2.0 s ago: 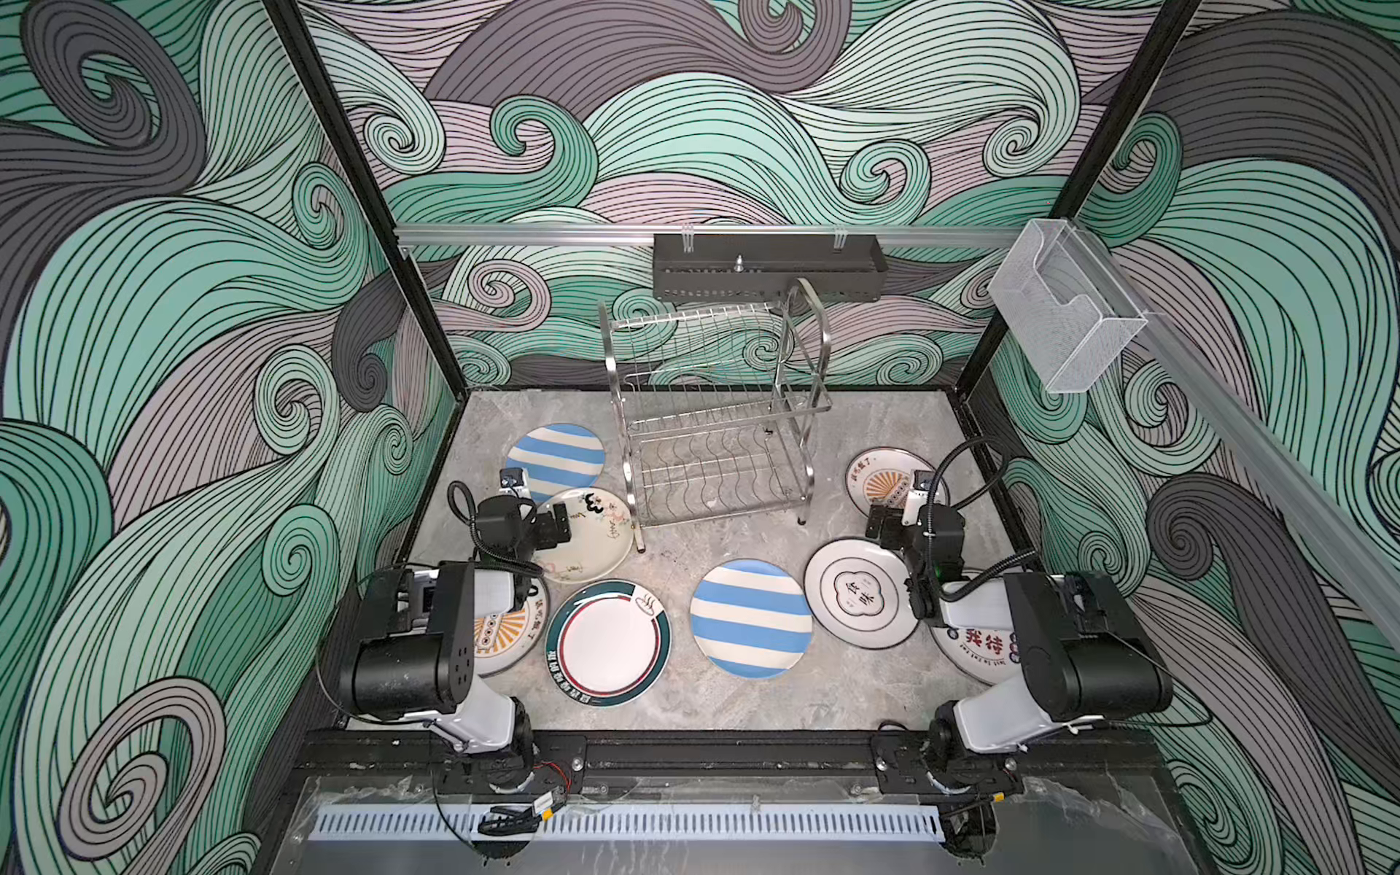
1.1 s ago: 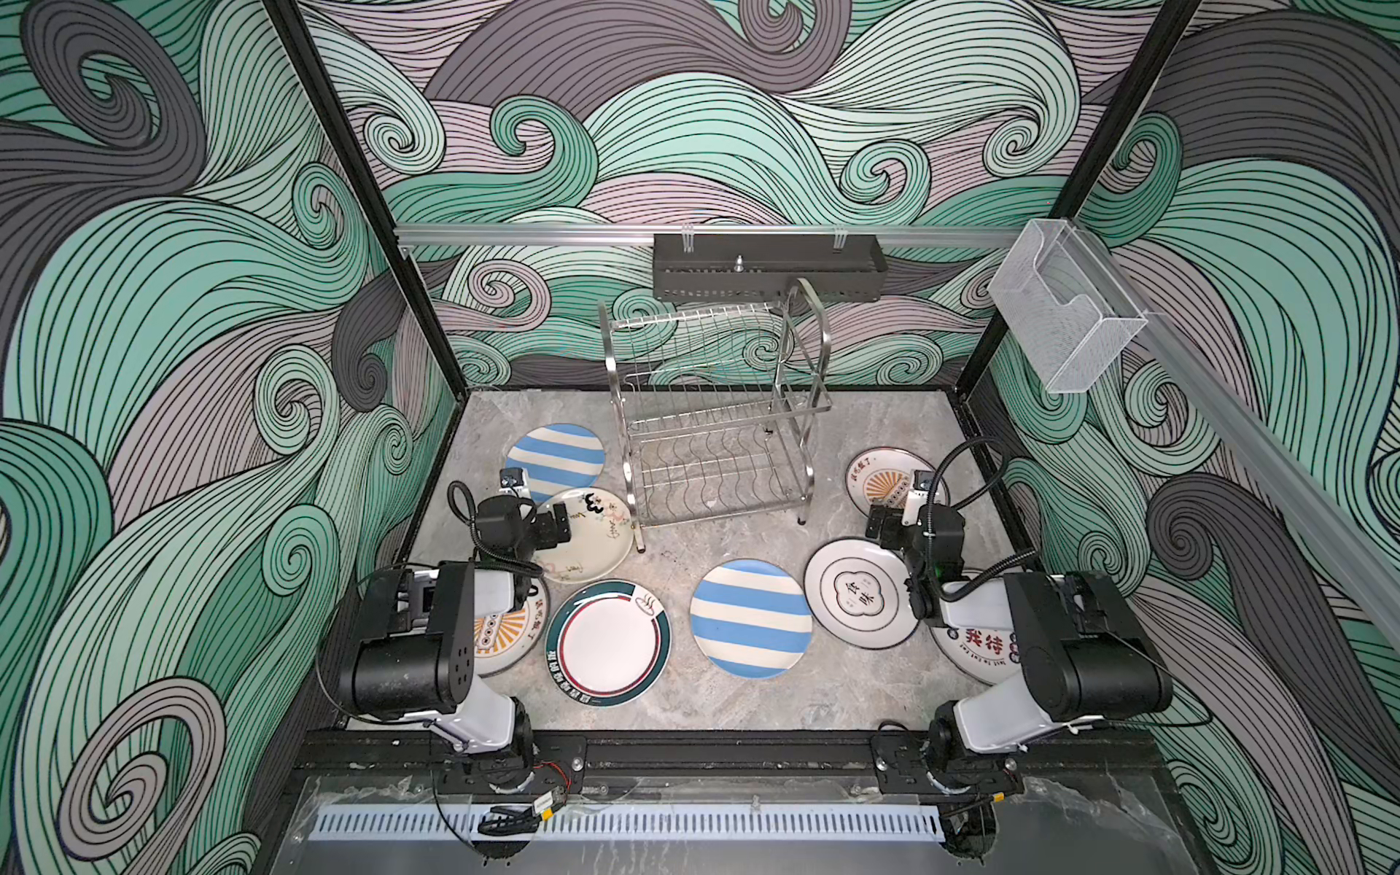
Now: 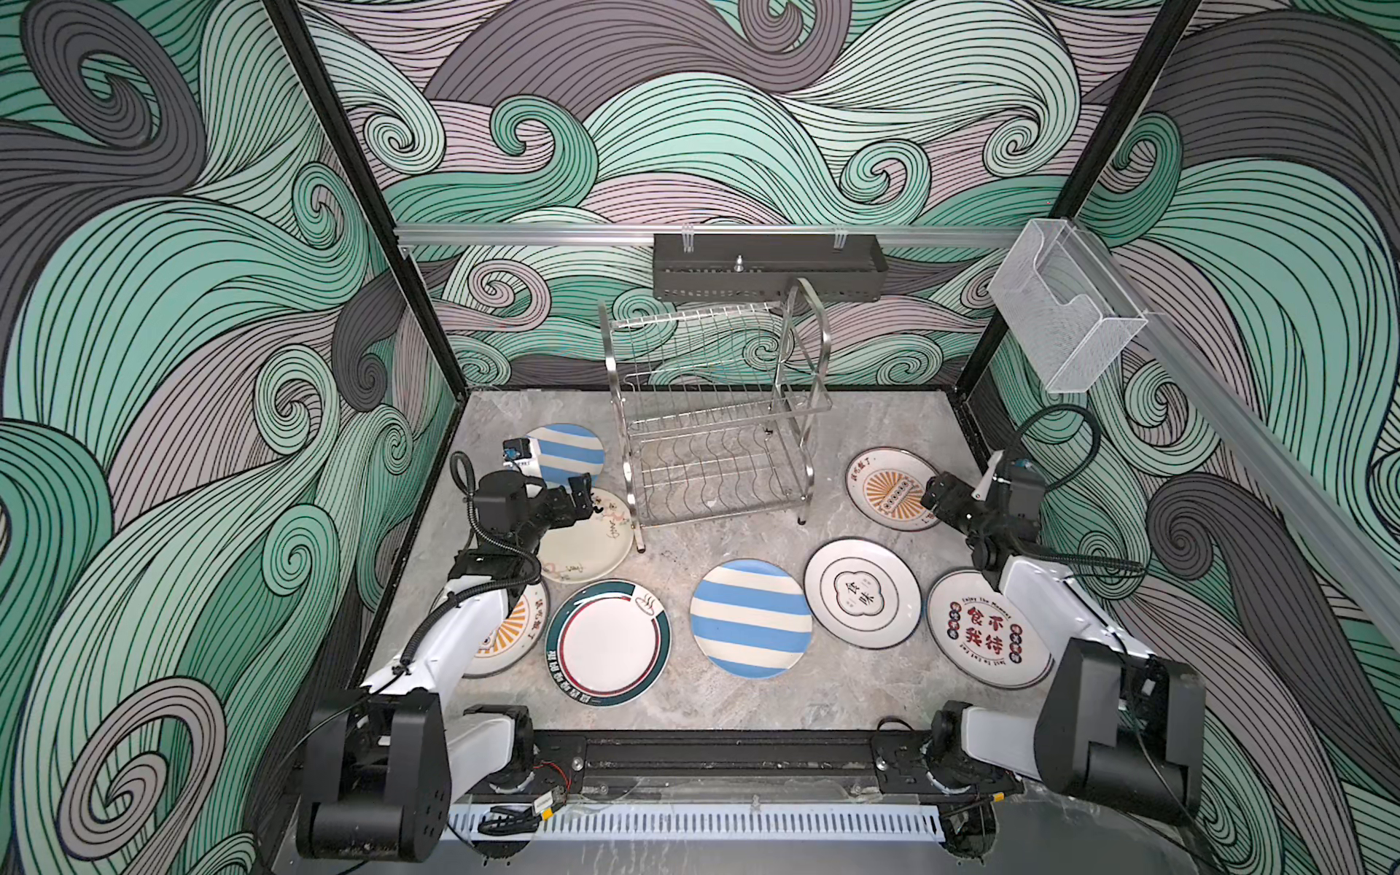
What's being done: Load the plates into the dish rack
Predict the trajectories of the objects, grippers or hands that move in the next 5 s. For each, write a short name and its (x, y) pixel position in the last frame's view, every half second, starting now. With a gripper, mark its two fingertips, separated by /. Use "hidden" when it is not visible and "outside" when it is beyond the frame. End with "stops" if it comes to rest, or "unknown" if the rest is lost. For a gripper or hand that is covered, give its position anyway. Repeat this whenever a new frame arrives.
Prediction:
white plate with orange sunburst: (895, 488) (895, 488) (895, 488) (895, 488) (894, 487) (889, 483) (886, 479) (884, 477) (898, 473) (886, 468) (825, 477)
robot's left gripper: (539, 482)/(587, 476) (561, 512)/(606, 506) (577, 522)/(620, 517) (579, 522)/(621, 518) (579, 522)/(621, 519) (577, 525)/(621, 520) (577, 524)/(620, 520) (584, 528)/(626, 524) (592, 521)/(633, 521) stops
robot's right gripper: (930, 483)/(971, 508) (926, 506)/(953, 538) (922, 505)/(948, 537) (923, 496)/(940, 528) (923, 486)/(934, 513) (922, 501)/(924, 505) (922, 502)/(922, 504) (920, 497)/(921, 499) (947, 481)/(949, 483) (940, 474)/(942, 475) (885, 464)/(887, 464)

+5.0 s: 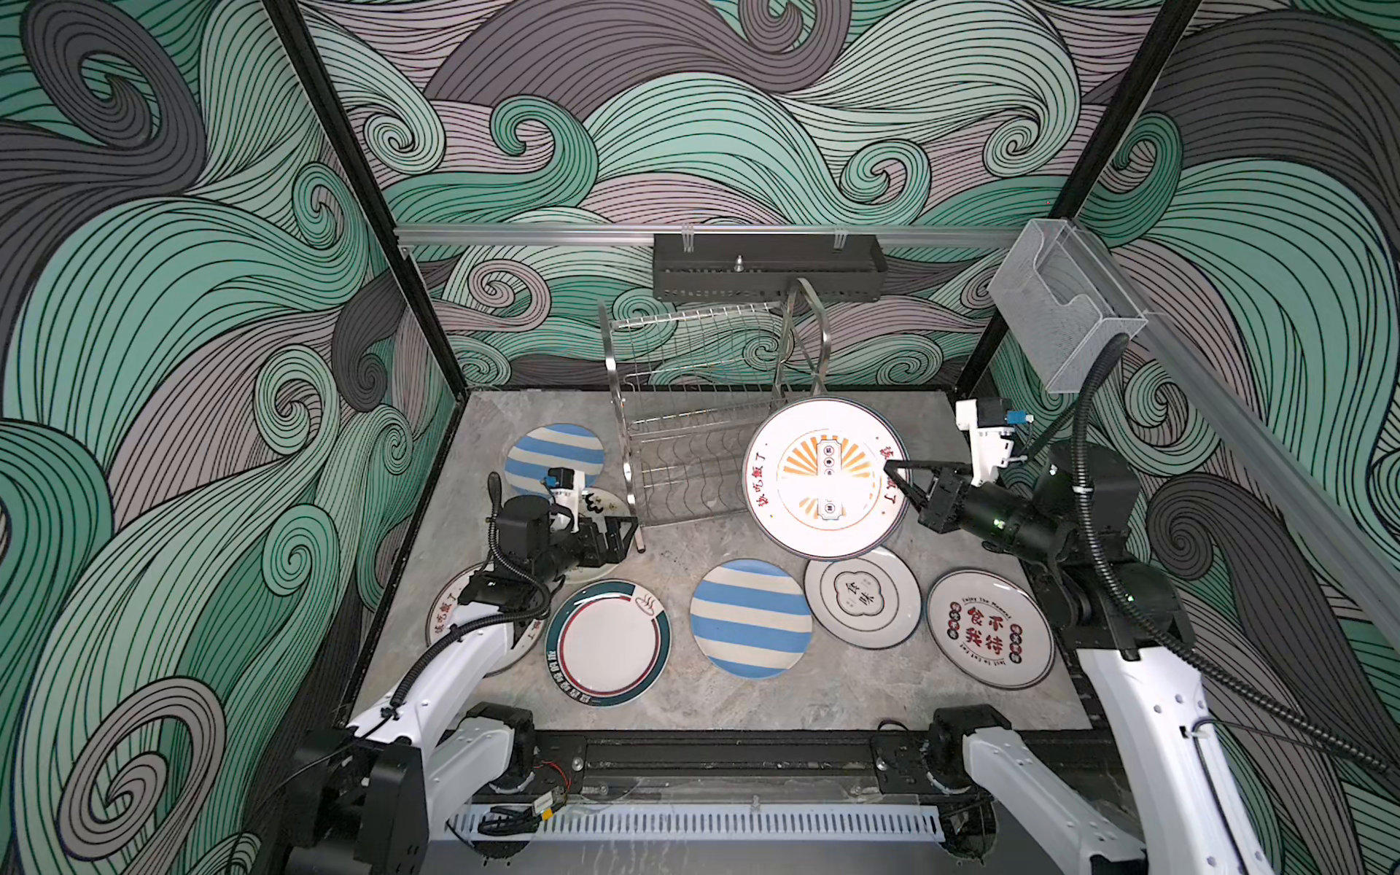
white plate with orange sunburst: (825, 477) (770, 381) (807, 324) (804, 304) (795, 298) (787, 305) hidden hidden hidden hidden (794, 332)
robot's left gripper: (594, 519)/(636, 522) (603, 525)/(643, 533) (612, 525)/(651, 537) (618, 527)/(657, 542) stops
robot's right gripper: (885, 464)/(887, 463) (829, 356)/(832, 356) (863, 299)/(868, 298) (844, 289)/(848, 289) (828, 283)/(832, 282) (827, 284)/(831, 283) (820, 294)/(823, 293) (812, 309)/(815, 308) (808, 310)/(821, 308) (800, 301)/(834, 292) (824, 303)/(885, 290)

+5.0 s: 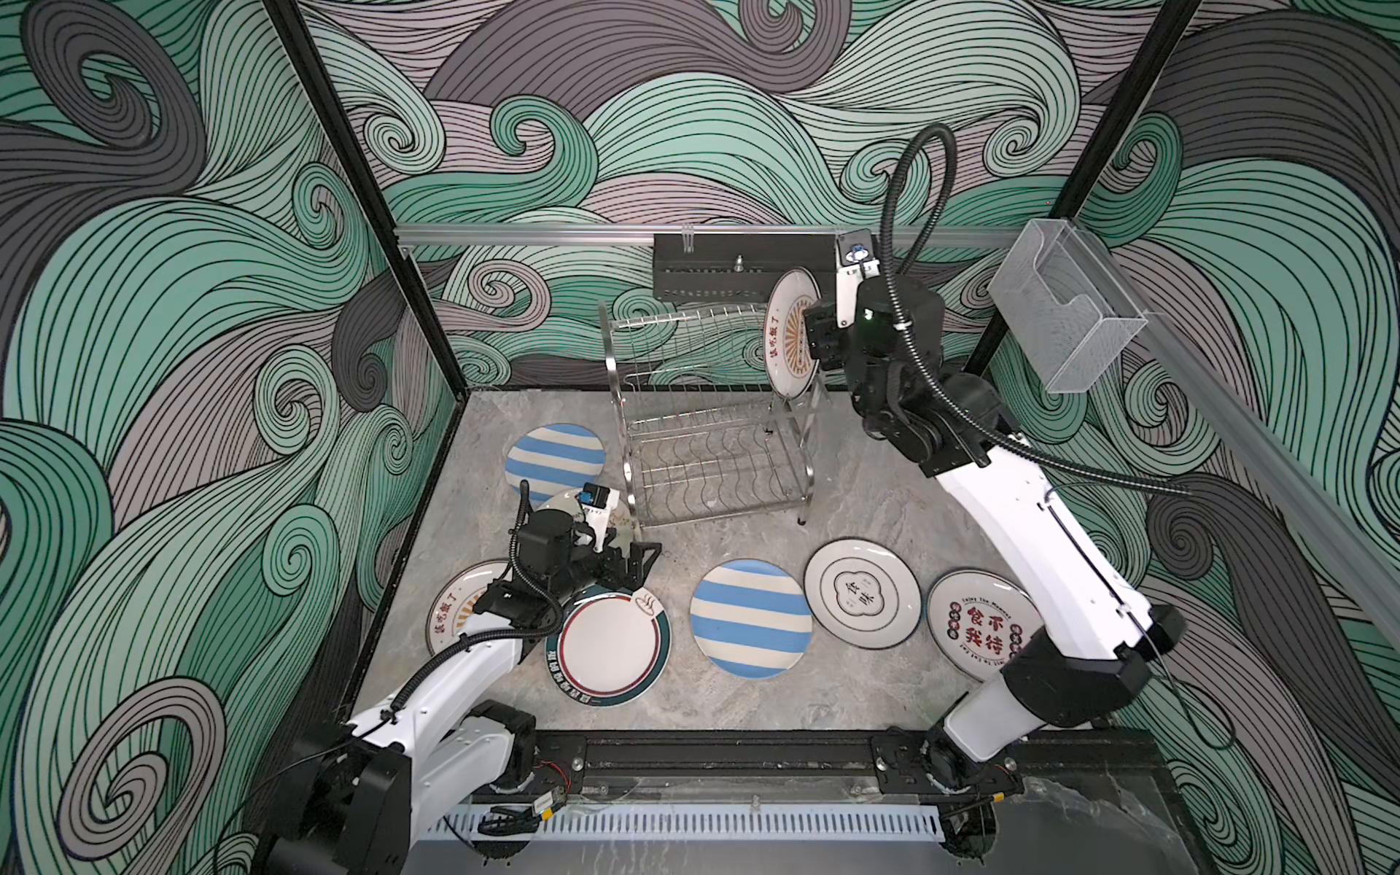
robot's left gripper: (618, 531)/(659, 548) (615, 528)/(657, 545) (613, 528)/(656, 545) (617, 531)/(659, 548) (626, 539)/(666, 557) (630, 557)/(670, 578) (656, 573)/(693, 599) (680, 579)/(717, 608) stops
robot's right gripper: (824, 303)/(885, 290) (828, 390)/(885, 377) (815, 533)/(859, 523) (799, 596)/(834, 597) (791, 640)/(824, 644) (780, 641)/(812, 645) (771, 631)/(803, 635) (770, 626)/(800, 631) (768, 621)/(798, 627) stops

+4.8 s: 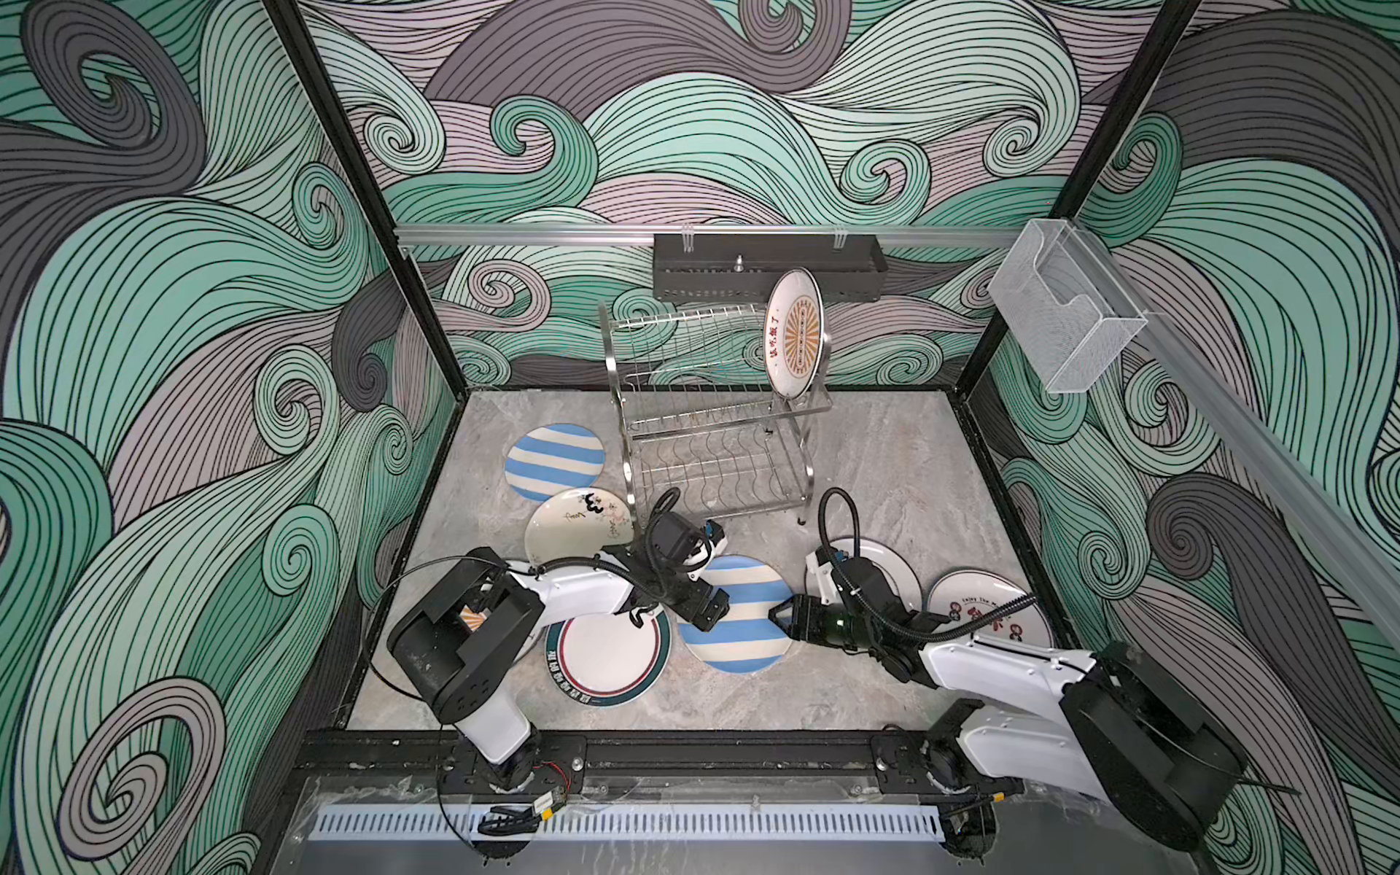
blue and white striped plate: (735, 612) (735, 617) (742, 611) (749, 606) (754, 559) (758, 464) (765, 380) (770, 346) (775, 311) stops
robot's left gripper: (690, 580)/(727, 610) (691, 580)/(728, 610) (700, 580)/(736, 609) (698, 573)/(736, 602) (658, 535)/(703, 559) (592, 525)/(642, 532) (615, 530)/(661, 543) stops
robot's right gripper: (769, 617)/(791, 622) (776, 624)/(788, 629) (776, 611)/(783, 615) (784, 606)/(785, 607) (788, 567)/(790, 567) (791, 489)/(793, 489) (815, 351)/(818, 350) (825, 310)/(829, 310) (804, 304)/(807, 304) (809, 304)/(812, 304) (798, 313)/(801, 312)

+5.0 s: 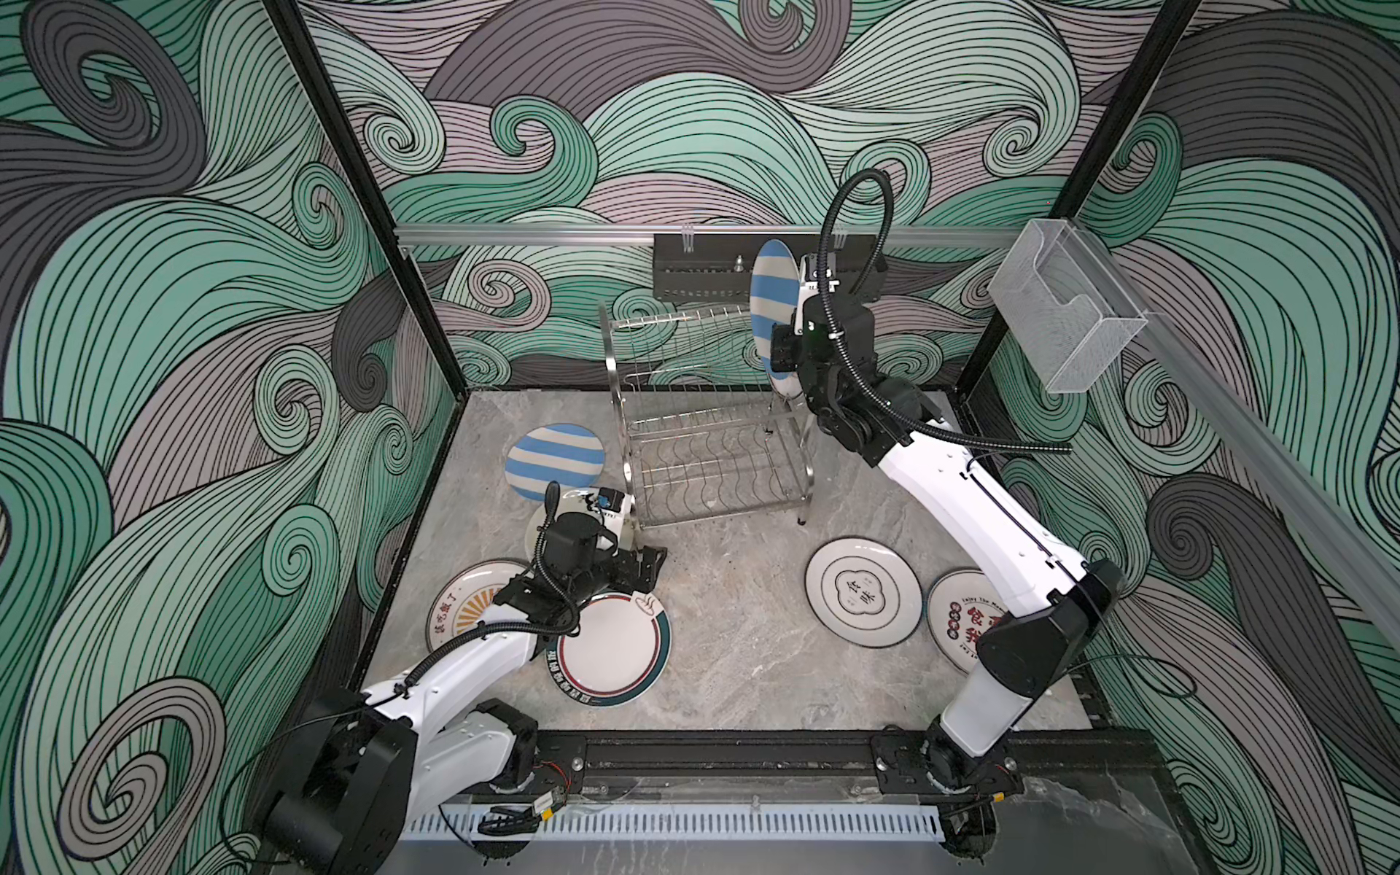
blue and white striped plate: (777, 306) (773, 317) (777, 329) stops
robot's right gripper: (799, 312)/(802, 311) (795, 321)/(798, 321) (788, 324)/(802, 324) (793, 315)/(823, 313) (800, 316)/(836, 312) (804, 346)/(851, 336) (808, 510)/(849, 496) (812, 588)/(855, 584) (807, 596)/(850, 596) (792, 600)/(833, 599) (765, 618)/(801, 613)

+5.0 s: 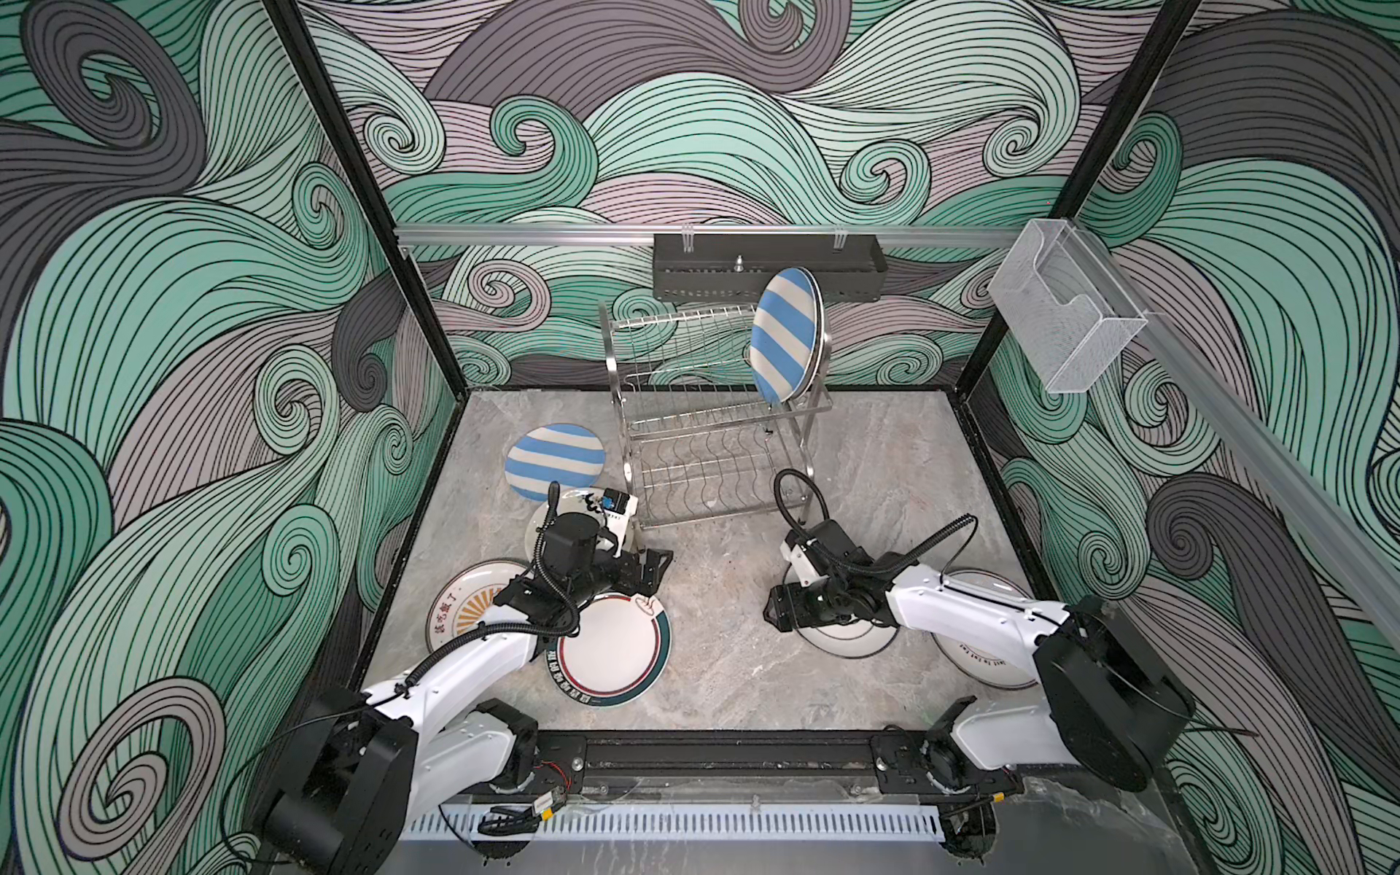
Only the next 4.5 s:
white plate with thin black rim: (842, 602) (802, 615) (796, 616) (791, 617) (786, 615) stops
robot's left gripper: (627, 537)/(670, 554) (627, 537)/(670, 554) (638, 543)/(679, 564) (670, 559)/(707, 588) (707, 573)/(738, 606) (729, 593)/(756, 628) (717, 583)/(749, 618) (710, 583)/(745, 615) (721, 594)/(754, 625) (724, 597)/(757, 628)
robot's right gripper: (765, 618)/(801, 613) (720, 636)/(751, 627) (769, 592)/(806, 589) (823, 626)/(861, 639) (810, 618)/(841, 632) (807, 616)/(829, 627) (803, 612)/(824, 623) (801, 611)/(823, 623) (796, 608)/(815, 618) (799, 616)/(807, 621)

